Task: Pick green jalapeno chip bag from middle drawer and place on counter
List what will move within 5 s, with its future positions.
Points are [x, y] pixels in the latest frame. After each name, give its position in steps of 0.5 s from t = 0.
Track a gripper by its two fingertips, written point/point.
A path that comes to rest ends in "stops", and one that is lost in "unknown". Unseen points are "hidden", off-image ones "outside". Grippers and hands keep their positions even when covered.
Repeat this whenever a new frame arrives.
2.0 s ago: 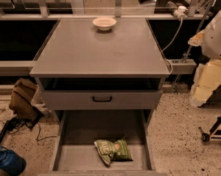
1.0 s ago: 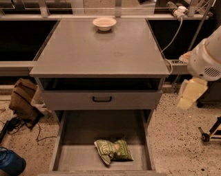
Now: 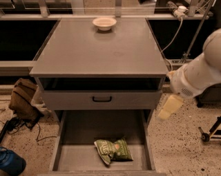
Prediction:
robot gripper: [160, 119]/[167, 75] [145, 129]/[157, 89] [142, 132]/[155, 92] [137, 139]/[150, 102] [132, 147]/[145, 112] [129, 149]/[143, 115] [126, 151]/[140, 118] [121, 156]/[135, 125] [119, 157]/[134, 128] [118, 158]/[134, 130] [116, 158]/[133, 131]

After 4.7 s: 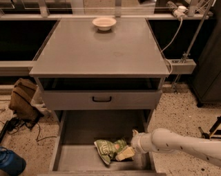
green jalapeno chip bag: [114, 151] [114, 151] [114, 151] [113, 150] [114, 147] [115, 141] [116, 136] [116, 126] [117, 118] [118, 104] [119, 86]
robot gripper: [117, 158]/[134, 131] [115, 158]/[132, 131] [112, 160]/[129, 134] [111, 158]/[126, 136] [112, 154]/[125, 134] [114, 148]/[124, 131] [117, 142]/[124, 128] [117, 131]/[125, 117] [118, 124]/[126, 109] [119, 110]/[128, 94] [119, 92]/[129, 75]

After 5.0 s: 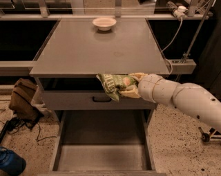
green jalapeno chip bag: [119, 86] [119, 75] [118, 65] [121, 58] [123, 52] [124, 49] [125, 50] [125, 50] [125, 50] [128, 46] [133, 41]
robot gripper: [119, 92]/[129, 75] [119, 82]/[129, 63] [118, 72]/[128, 51] [121, 65]/[130, 46] [123, 58]/[132, 41] [124, 54]/[133, 38] [125, 55]/[133, 41] [125, 55]/[133, 40] [125, 55]/[133, 40] [124, 55]/[137, 37] [123, 63]/[143, 32]

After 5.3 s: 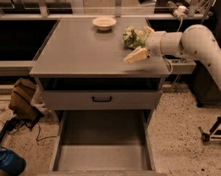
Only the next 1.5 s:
robot gripper: [125, 61]/[145, 27] [140, 49]/[172, 9] [156, 31]/[195, 0] [164, 18]/[205, 0]

